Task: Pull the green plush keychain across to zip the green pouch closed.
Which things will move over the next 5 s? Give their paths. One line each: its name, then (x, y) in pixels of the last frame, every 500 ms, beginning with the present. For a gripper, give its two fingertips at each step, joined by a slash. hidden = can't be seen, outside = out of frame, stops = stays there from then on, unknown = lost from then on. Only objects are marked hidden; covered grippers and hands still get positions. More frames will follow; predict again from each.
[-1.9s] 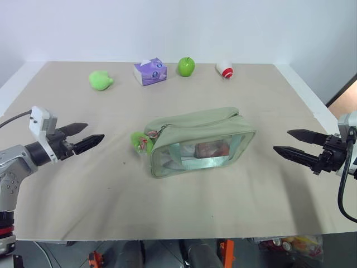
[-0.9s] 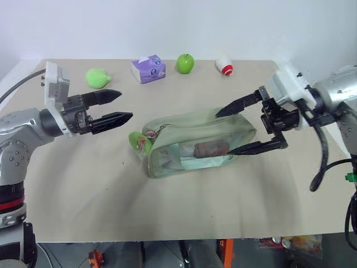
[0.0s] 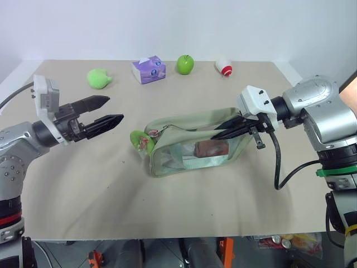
green pouch with clear window: (197, 141) (201, 141) (195, 131) stops
green plush keychain: (142, 143) (147, 143) (145, 117) (144, 113) (144, 115) stops
left gripper: (110, 98)/(124, 116) (111, 97)/(125, 112) (111, 95)/(124, 108) (104, 92)/(118, 104) (102, 91)/(116, 102) (103, 93)/(117, 104) (103, 100)/(117, 109) (108, 108)/(121, 118) (129, 113)/(138, 132) (137, 113)/(144, 136) (122, 119)/(135, 130)
right gripper: (214, 129)/(210, 138) (220, 126)/(215, 135) (210, 116)/(202, 127) (206, 118)/(199, 130) (208, 121)/(202, 132) (216, 109)/(216, 126) (242, 115)/(242, 133) (250, 121)/(247, 138) (245, 121)/(241, 137) (245, 125)/(239, 135) (245, 128)/(239, 135)

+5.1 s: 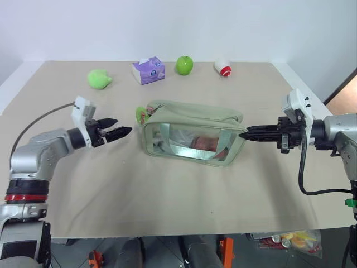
green plush keychain: (142, 116) (142, 116) (144, 109) (146, 102) (168, 70) (195, 112) (180, 118) (176, 122) (173, 124) (172, 127) (172, 128)
left gripper: (118, 121)/(133, 128) (125, 113)/(139, 120) (135, 107)/(144, 113) (144, 101)/(149, 105) (163, 63)/(168, 69) (221, 92)/(223, 108) (192, 67)/(200, 97) (154, 53)/(166, 78) (126, 86)/(136, 106) (136, 106)/(144, 119) (143, 119)/(148, 124)
right gripper: (245, 128)/(239, 135) (245, 130)/(238, 137) (245, 130)/(237, 137) (244, 131)/(237, 137) (243, 130)/(235, 137) (242, 132)/(234, 138) (242, 131)/(234, 138) (239, 131)/(231, 138) (237, 131)/(230, 138) (237, 132)/(229, 138) (236, 125)/(229, 135)

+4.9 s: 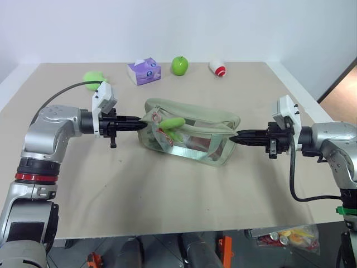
green plush keychain: (172, 128) (172, 125) (171, 121) (173, 122) (173, 122) (173, 122) (176, 121) (208, 105) (264, 120) (263, 138) (247, 153)
left gripper: (143, 119)/(148, 125) (143, 118)/(148, 122) (144, 116)/(148, 120) (145, 117)/(149, 120) (145, 117)/(150, 120) (145, 117)/(150, 120) (146, 116)/(151, 120) (147, 117)/(152, 120) (149, 117)/(154, 121) stops
right gripper: (237, 132)/(229, 138) (234, 100)/(229, 121) (231, 68)/(229, 103) (188, 97)/(194, 131) (167, 102)/(174, 130) (165, 111)/(167, 120) (169, 111)/(170, 115) (205, 89)/(205, 93) (261, 106)/(261, 109) (259, 130)/(258, 134) (241, 154)/(239, 159)

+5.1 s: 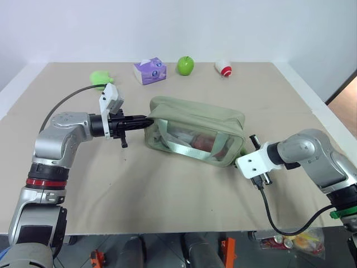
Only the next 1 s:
left gripper: (150, 118)/(155, 122) (133, 117)/(141, 123) (113, 117)/(124, 125)
right gripper: (238, 159)/(235, 164) (253, 144)/(249, 156) (271, 127)/(264, 145)

